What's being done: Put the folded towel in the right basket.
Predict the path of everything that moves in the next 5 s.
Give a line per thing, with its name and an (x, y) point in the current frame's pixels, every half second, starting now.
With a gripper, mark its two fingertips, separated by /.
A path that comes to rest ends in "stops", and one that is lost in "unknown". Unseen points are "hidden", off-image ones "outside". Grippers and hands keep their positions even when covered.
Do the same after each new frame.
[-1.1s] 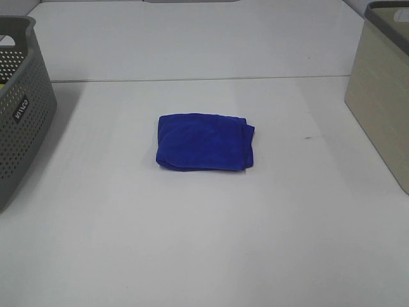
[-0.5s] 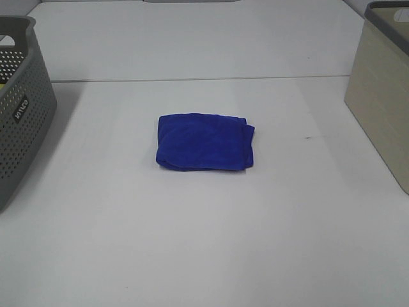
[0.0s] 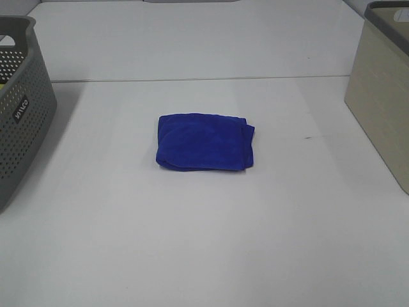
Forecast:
black robot gripper: outside outside outside outside outside outside outside (263, 64)/(319, 84) (251, 82)/(302, 101) (228, 116)/(270, 134) (201, 122)/(241, 140)

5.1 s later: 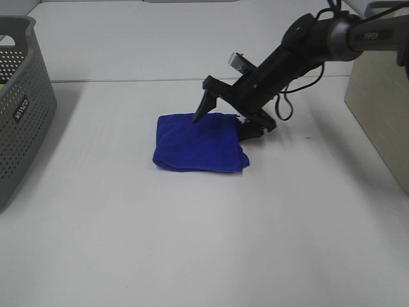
folded blue towel: (199, 143) (169, 146) hidden hidden hidden hidden hidden hidden hidden hidden hidden
black robot gripper: (194, 122)/(234, 140) (182, 133)/(196, 139) outside outside outside outside outside outside outside outside outside

